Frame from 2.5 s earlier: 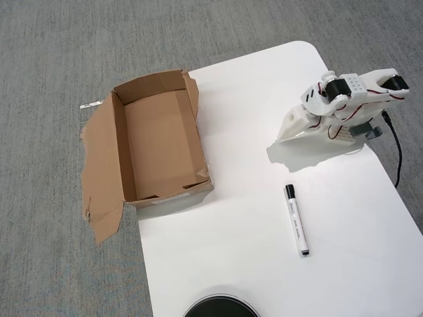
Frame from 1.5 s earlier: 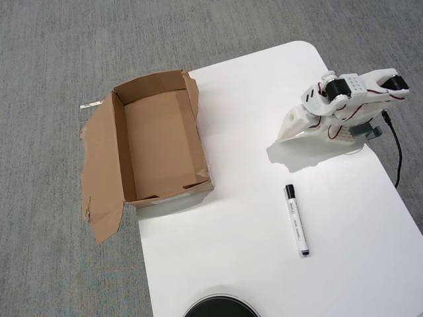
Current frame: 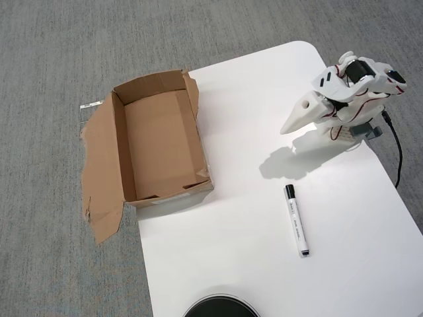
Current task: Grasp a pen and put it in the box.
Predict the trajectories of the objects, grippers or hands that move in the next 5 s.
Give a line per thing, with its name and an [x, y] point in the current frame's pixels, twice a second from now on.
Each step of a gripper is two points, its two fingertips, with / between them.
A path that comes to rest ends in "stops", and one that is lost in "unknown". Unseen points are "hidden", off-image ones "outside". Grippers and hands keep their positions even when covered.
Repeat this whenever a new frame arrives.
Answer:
gripper: [280, 132]/[280, 132] [274, 125]/[274, 125] [271, 139]/[271, 139] [289, 167]/[289, 167] [288, 170]/[288, 170] [280, 160]/[280, 160] [287, 167]/[287, 167] [299, 189]/[299, 189] [299, 190]/[279, 186] [317, 182]/[296, 182] [314, 196]/[292, 196]

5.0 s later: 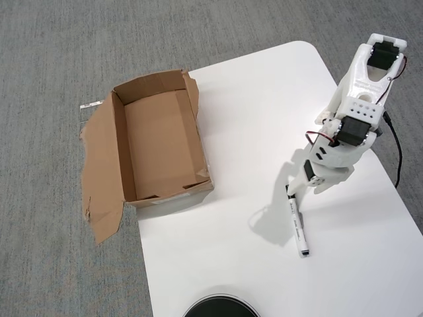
gripper: [314, 196]/[292, 196] [319, 179]/[297, 181] [315, 188]/[293, 190] [317, 192]/[295, 194] [316, 197]/[295, 200] [316, 197]/[294, 200] [306, 201]/[285, 203] [302, 208]/[282, 209] [303, 208]/[283, 209] [303, 208]/[299, 208] [303, 213]/[299, 213]

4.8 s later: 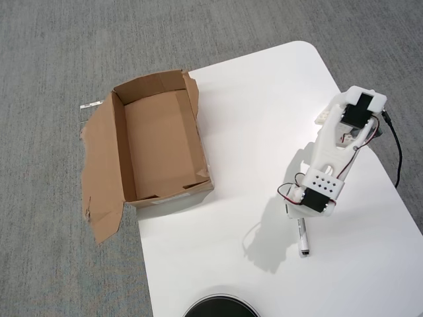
white marker with black cap: [301, 220] [288, 203] [275, 186] [216, 141] [144, 90] [124, 78] [127, 91] [132, 103] [138, 113] [147, 122] [161, 131]
gripper: [303, 208]/[299, 208] [305, 215]/[301, 215] [288, 187]/[283, 185] [231, 127]/[227, 122] [150, 103]/[148, 98] [135, 99]/[134, 95] [134, 107]/[136, 105] [137, 115]/[138, 113] [146, 130]/[148, 128] [151, 133]/[153, 131] [165, 141]/[167, 139]

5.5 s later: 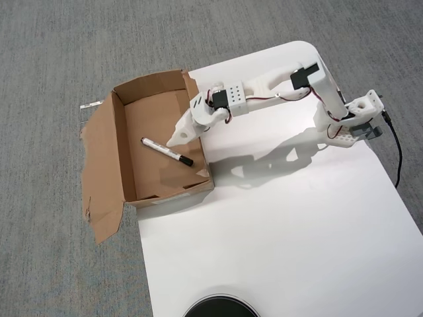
gripper: [165, 145]/[169, 140] [165, 145]/[169, 140] [153, 128]/[156, 122] [159, 102]/[158, 93] [192, 86]/[190, 75] [210, 81]/[207, 67] [232, 97]/[228, 85] [246, 111]/[243, 101] [247, 124]/[247, 119] [262, 135]/[266, 134] [278, 138]/[283, 136]

